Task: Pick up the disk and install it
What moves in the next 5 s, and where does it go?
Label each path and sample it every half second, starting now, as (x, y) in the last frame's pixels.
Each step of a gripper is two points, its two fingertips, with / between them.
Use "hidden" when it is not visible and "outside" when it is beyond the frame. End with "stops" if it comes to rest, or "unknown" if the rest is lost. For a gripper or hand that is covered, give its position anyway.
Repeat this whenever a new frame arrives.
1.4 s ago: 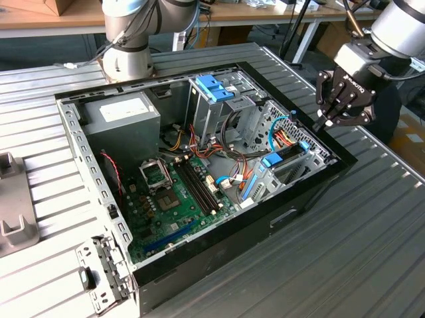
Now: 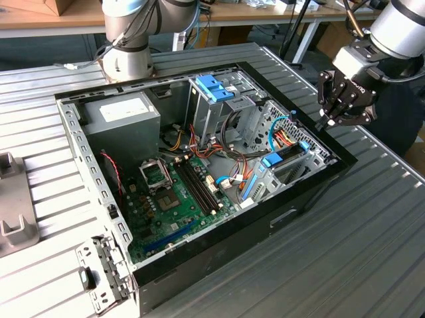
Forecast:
gripper: (322, 125)/(322, 125) (321, 125)/(321, 125) (320, 124)/(320, 124) (318, 121)/(318, 121) (313, 121)/(313, 121) (307, 118)/(307, 118) (301, 114)/(301, 114) (300, 113)/(302, 115) (296, 108)/(306, 120) (295, 105)/(308, 119) (296, 102)/(309, 116)

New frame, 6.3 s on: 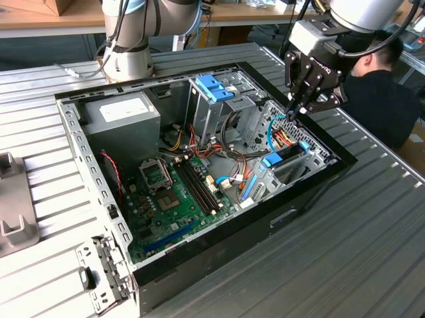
gripper: (292, 111)/(296, 116) (292, 111)/(296, 116) (292, 111)/(296, 116) (294, 115)/(298, 120) (296, 122)/(300, 127) (294, 126)/(299, 131) (294, 125)/(299, 130) (292, 122)/(296, 126) (292, 118)/(296, 122) stops

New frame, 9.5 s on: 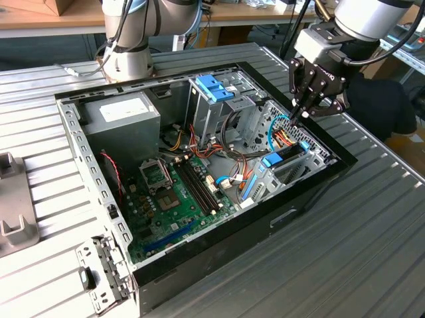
gripper: (296, 117)/(298, 119) (296, 120)/(298, 122) (293, 123)/(295, 126) (289, 127)/(291, 129) (288, 129)/(290, 132) (290, 133)/(292, 136) (290, 134)/(292, 137) (294, 133)/(296, 135) (298, 131)/(300, 134) (302, 129)/(304, 131) (308, 126)/(310, 128)

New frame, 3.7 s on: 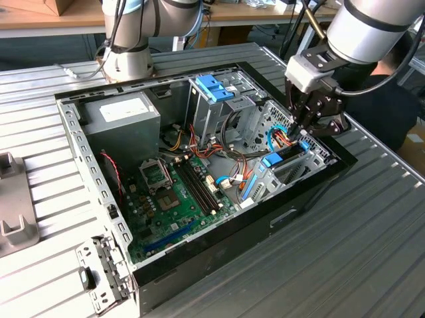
gripper: (295, 132)/(297, 135) (300, 130)/(302, 133) (305, 128)/(307, 130) (311, 124)/(313, 126) (313, 123)/(315, 125) (310, 124)/(312, 126) (303, 128)/(305, 130) (298, 131)/(300, 133) (293, 133)/(295, 136) (291, 137)/(293, 140) (290, 139)/(292, 142)

